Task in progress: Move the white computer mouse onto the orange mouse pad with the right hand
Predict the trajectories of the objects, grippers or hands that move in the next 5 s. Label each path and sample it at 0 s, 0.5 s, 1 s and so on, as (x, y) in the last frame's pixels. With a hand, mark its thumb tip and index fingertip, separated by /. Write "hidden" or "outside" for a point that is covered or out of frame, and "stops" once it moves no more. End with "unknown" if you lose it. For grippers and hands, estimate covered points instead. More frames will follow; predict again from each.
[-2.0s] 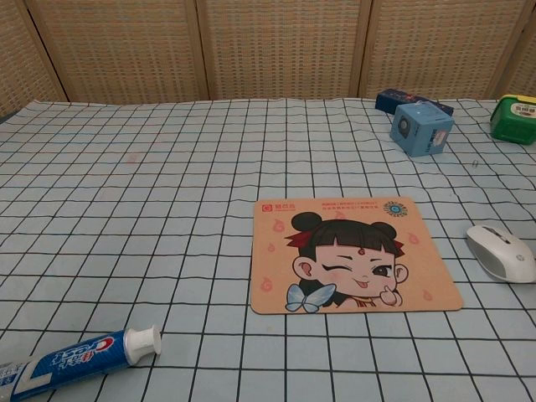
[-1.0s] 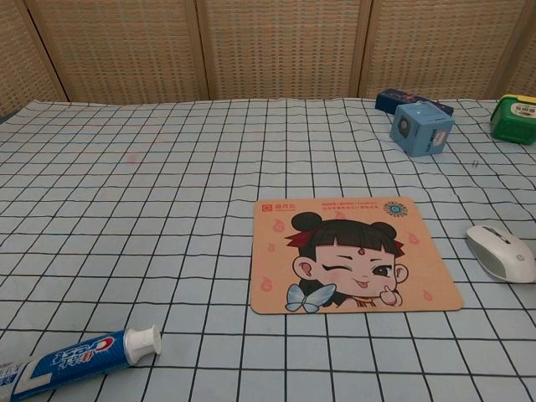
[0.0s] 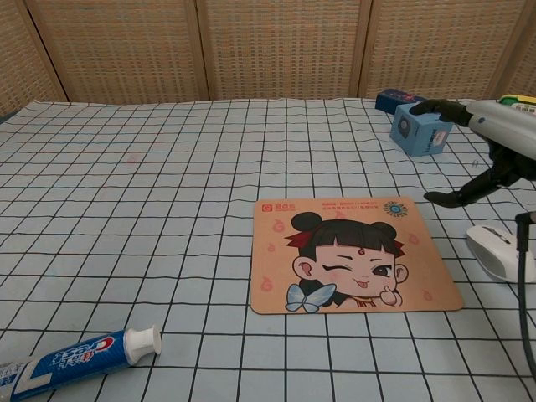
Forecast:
white computer mouse: (502, 254) (502, 254) (502, 254) (503, 254) (508, 254) (521, 255) (531, 257) (534, 259) stops
five-fingered robot hand: (425, 196)/(410, 111) (411, 225)/(397, 147) (428, 237)/(413, 161) (440, 240)/(425, 166) (459, 238)/(446, 168) (478, 236)/(466, 168) (492, 235)/(482, 168) (502, 230)/(492, 160) (499, 213)/(482, 132) (530, 203)/(496, 128) (534, 219)/(479, 178)

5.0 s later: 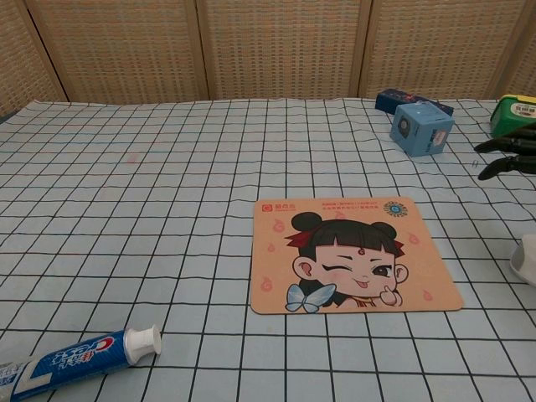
white computer mouse: (534, 259) (534, 259) (534, 259) (534, 259) (534, 259) (534, 257) (513, 222) (442, 208) (385, 229) (362, 240) (357, 246)
five-fingered robot hand: (534, 219)/(479, 178) (534, 243)/(475, 212) (534, 250)/(498, 218) (534, 261)/(500, 235) (534, 270)/(514, 247) (534, 275)/(518, 247) (533, 247)/(489, 213) (466, 221)/(416, 200) (410, 233)/(358, 224) (388, 241)/(334, 236) (381, 248)/(324, 242)

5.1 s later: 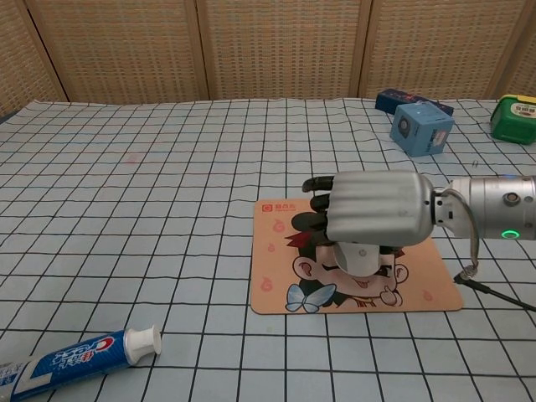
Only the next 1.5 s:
five-fingered robot hand: (379, 250)/(322, 243) (380, 252)/(317, 243) (403, 228)/(334, 214) (484, 188)/(430, 145)

